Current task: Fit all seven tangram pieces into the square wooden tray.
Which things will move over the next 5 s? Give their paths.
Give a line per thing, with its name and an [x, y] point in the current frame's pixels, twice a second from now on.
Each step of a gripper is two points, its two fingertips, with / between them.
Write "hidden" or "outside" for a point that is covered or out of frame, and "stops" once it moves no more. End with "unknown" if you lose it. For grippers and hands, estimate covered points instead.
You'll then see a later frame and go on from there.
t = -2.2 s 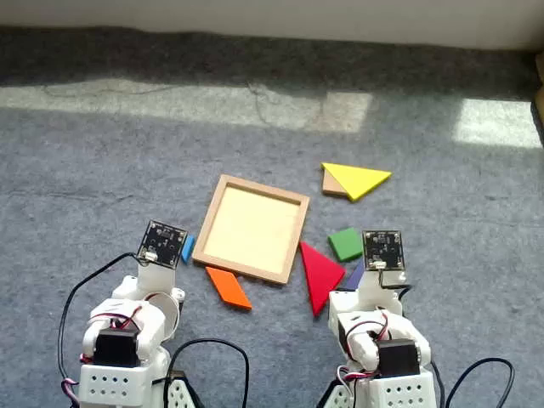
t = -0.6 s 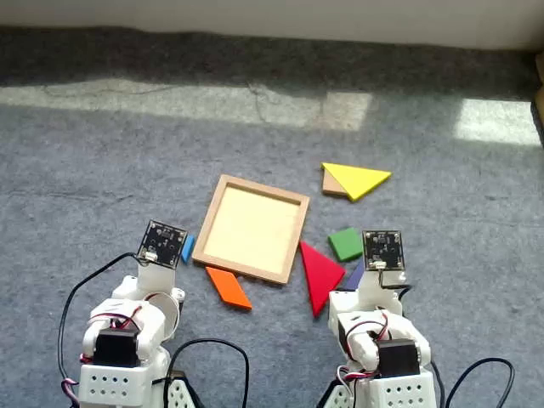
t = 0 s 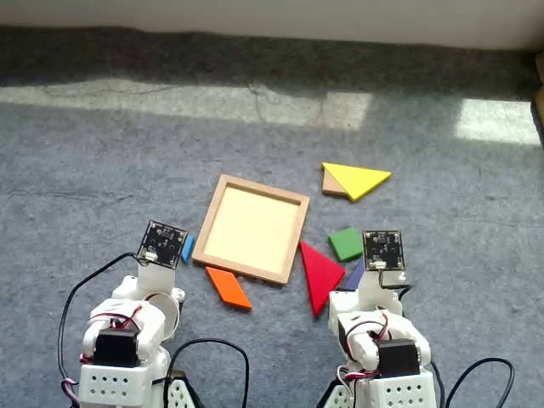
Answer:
yellow large triangle: [356, 179] [356, 179] [356, 179] [356, 179] [356, 179] [356, 179] [356, 179] [356, 179] [356, 179] [378, 203] [387, 212]
left gripper: [153, 287]/[162, 289] [153, 287]/[162, 289] [144, 284]/[154, 286] [135, 282]/[154, 283] [133, 281]/[186, 279] stops
right gripper: [367, 294]/[376, 294] [370, 292]/[378, 292] [376, 264]/[387, 264] [376, 240]/[389, 239] [350, 231]/[367, 229] [318, 244]/[353, 232] [336, 220]/[371, 205] [347, 204]/[374, 180] [344, 197]/[369, 173] [358, 206]/[383, 188] [372, 208]/[398, 190]

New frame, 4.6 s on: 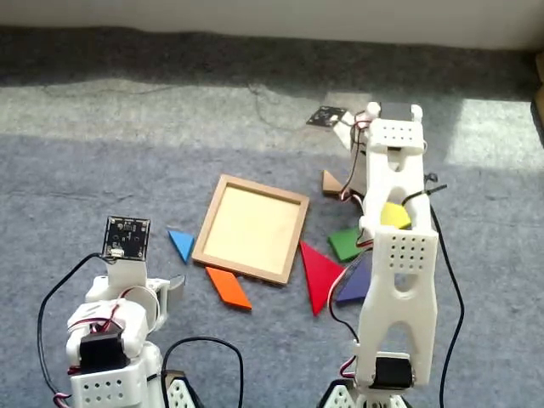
yellow large triangle: [383, 209] [388, 213] [390, 215] [390, 215] hidden hidden hidden [388, 212] [394, 198] [331, 212] [294, 224]
right gripper: [361, 208]/[387, 192] [375, 208]/[401, 190] [385, 229]/[412, 209] [383, 255]/[411, 233] [373, 242]/[402, 220] [374, 236]/[402, 215] [375, 232]/[401, 210] [374, 229]/[397, 207] [380, 215]/[401, 191] [319, 229]/[340, 207] [278, 232]/[305, 218]

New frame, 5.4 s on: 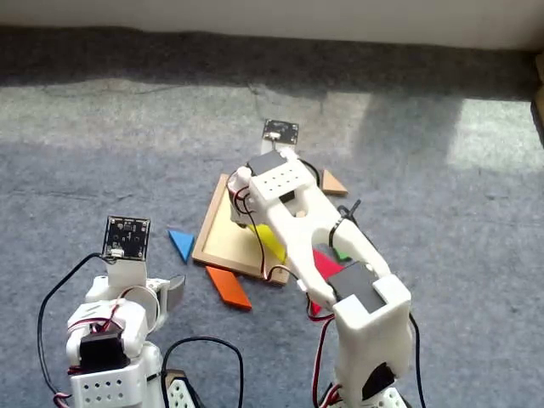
left gripper: [129, 281]/[184, 278] [129, 281]/[184, 278] [129, 281]/[184, 278] [129, 281]/[184, 278] [129, 281]/[184, 278] [129, 281]/[184, 278] [129, 281]/[184, 278] [129, 281]/[184, 278] [129, 281]/[184, 278] [129, 281]/[184, 278] [122, 267]/[133, 269]
right gripper: [253, 231]/[285, 224] [256, 228]/[288, 227] [258, 228]/[290, 229] [254, 228]/[288, 229] [247, 228]/[280, 225] [240, 229]/[272, 222] [233, 229]/[264, 218] [249, 229]/[280, 224] [254, 218]/[286, 213] [319, 232]/[354, 229] [380, 273]/[414, 281]

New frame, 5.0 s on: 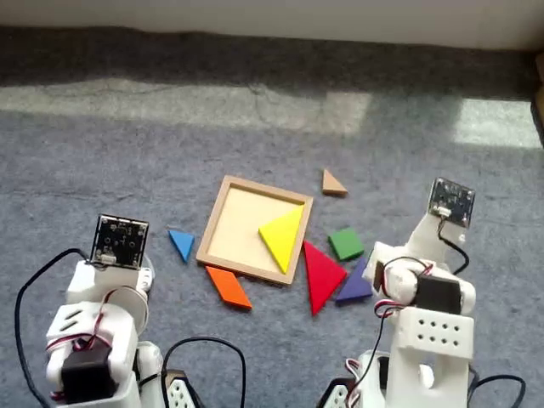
left gripper: [122, 267]/[133, 269] [131, 255]/[164, 261] [133, 257]/[197, 263] [103, 269]/[165, 265] [107, 280]/[165, 272] stops
right gripper: [380, 273]/[414, 281] [385, 281]/[417, 293] [365, 279]/[399, 285] [328, 277]/[363, 270] [305, 281]/[339, 270] [313, 283]/[348, 272] [310, 284]/[345, 273] [307, 285]/[342, 273] [304, 286]/[339, 274] [308, 285]/[343, 274] [309, 281]/[345, 269]

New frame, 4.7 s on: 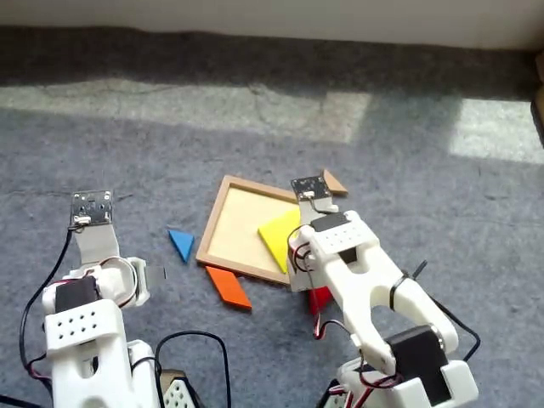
red large triangle: [324, 276] [324, 280] [323, 279] [323, 278] [324, 276] [325, 274] [325, 272] [326, 265] [325, 258] [323, 252] [323, 246]
right gripper: [309, 286]/[345, 275] [309, 277]/[344, 265] [307, 280]/[343, 268] [306, 284]/[342, 272] [310, 282]/[345, 270] [309, 272]/[345, 259] [305, 276]/[341, 264] [308, 277]/[344, 265] [308, 276]/[345, 264] [307, 271]/[343, 259] [307, 259]/[340, 248]

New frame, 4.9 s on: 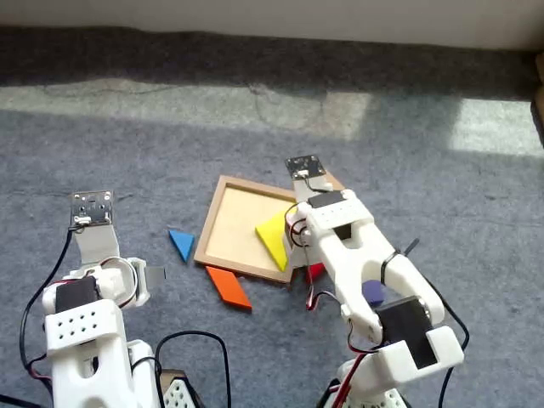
red large triangle: [322, 245] [327, 250] [328, 250] [322, 249] [290, 243] [260, 240] [250, 245] [249, 249] stops
right gripper: [306, 260]/[339, 249] [311, 254]/[344, 242] [312, 254]/[344, 243] [306, 254]/[337, 242] [279, 255]/[302, 236] [253, 257]/[269, 232] [246, 261]/[259, 234] [245, 264]/[258, 236] [250, 254]/[266, 229] [252, 250]/[269, 226] [250, 256]/[264, 231]

